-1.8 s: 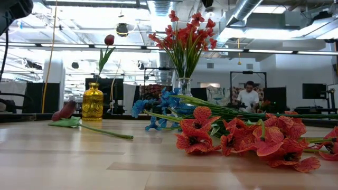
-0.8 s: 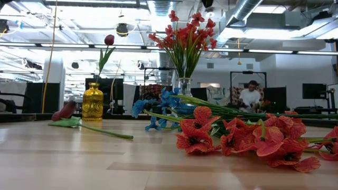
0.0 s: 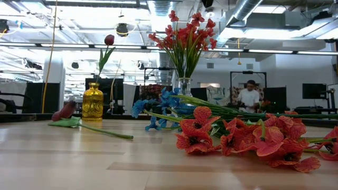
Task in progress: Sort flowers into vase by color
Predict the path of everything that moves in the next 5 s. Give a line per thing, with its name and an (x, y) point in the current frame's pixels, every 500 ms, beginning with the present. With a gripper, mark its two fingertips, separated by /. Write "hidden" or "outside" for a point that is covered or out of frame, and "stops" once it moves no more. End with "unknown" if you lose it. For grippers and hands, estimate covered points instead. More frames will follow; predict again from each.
robot's left gripper: outside outside outside outside outside outside outside outside outside outside (116, 3)/outside
robot's right gripper: outside outside outside outside outside outside outside outside outside/(167, 6) (197, 45)/(208, 58) (207, 65)/(219, 75)

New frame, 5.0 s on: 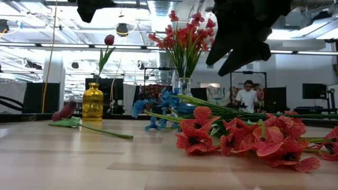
red tulip: hidden hidden hidden hidden hidden hidden (241, 82) (217, 31) (198, 14) (172, 11) (157, 13)
robot's left gripper: (116, 3)/outside (118, 20)/(117, 13) (118, 20)/(117, 13) (118, 20)/(117, 13) (118, 20)/(117, 13) (118, 20)/(117, 12) (121, 13)/(120, 6) (128, 2)/outside outside outside outside
robot's right gripper: (207, 65)/(219, 75) (230, 88)/(246, 90) (239, 111)/(255, 110) (242, 123)/(259, 124) (247, 135)/(259, 134) (243, 120)/(244, 120) (237, 85)/(238, 85) (198, 11)/(199, 13) outside outside outside

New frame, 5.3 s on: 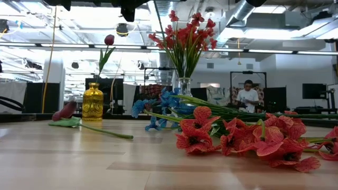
red tulip: (157, 14) (157, 14) (149, 11) (115, 14) (98, 20) (97, 27) (97, 33) (96, 39) (93, 48) (90, 56) (87, 56)
robot's left gripper: outside outside outside outside (103, 22)/(103, 22) (102, 35)/(102, 35) (100, 39)/(100, 39) (99, 50)/(99, 50) (95, 62)/(95, 62) (92, 63)/(97, 62) (81, 58)/(88, 59)

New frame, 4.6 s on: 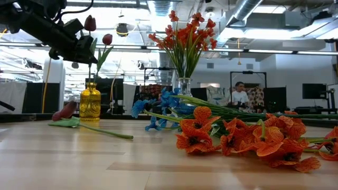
red tulip with two blooms: (80, 122) (80, 122) (80, 122) (80, 122) (80, 122) (80, 122) (80, 122) (78, 122) (77, 109) (106, 70) (135, 44)
robot's left gripper: (91, 63)/(97, 62) (80, 55)/(87, 56) (70, 45)/(74, 45) (57, 46)/(60, 41) (57, 45)/(59, 39) (57, 45)/(59, 40) (57, 45)/(59, 40) (57, 45)/(59, 40) (57, 45)/(59, 39) (59, 43)/(60, 37) (61, 40)/(61, 33)
robot's right gripper: outside outside outside/(168, 8) (118, 33)/(131, 46) (77, 69)/(96, 76) (73, 107)/(93, 111) (76, 118)/(95, 121) (77, 136)/(88, 136) (83, 119)/(84, 119) (108, 64)/(109, 64) (140, 47)/(141, 47)

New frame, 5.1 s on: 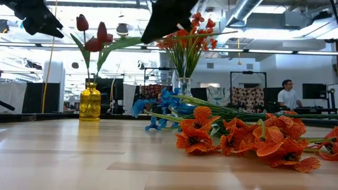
red tulip with two blooms: (140, 40) (148, 16) (158, 8) (163, 9) (165, 9) (166, 9) (166, 9) (164, 9) (164, 9) (163, 9) (143, 10)
robot's left gripper: (63, 38)/(62, 30) (69, 24)/(64, 12) (78, 7)/outside outside outside outside outside outside outside outside outside
robot's right gripper: (145, 43)/(146, 43) (147, 8)/(147, 9) outside outside outside outside outside outside outside outside outside

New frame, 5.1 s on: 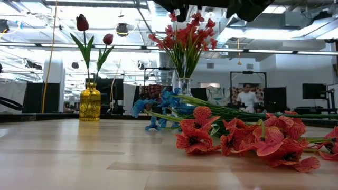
red tulip with two blooms: (139, 11) (104, 10) (90, 11) (86, 13) (93, 20) (97, 28) (100, 34) (101, 37) (100, 41) (99, 47) (97, 52)
robot's left gripper: outside outside outside outside (102, 7)/(102, 7) (105, 17)/(105, 17) (108, 25)/(108, 25) (110, 26)/(110, 26) (110, 37)/(110, 37) (107, 43)/(107, 43) (104, 44)/(106, 44)
robot's right gripper: outside outside/(145, 4) (135, 11)/(143, 23) (133, 10)/(141, 22) (133, 14)/(141, 26) stops

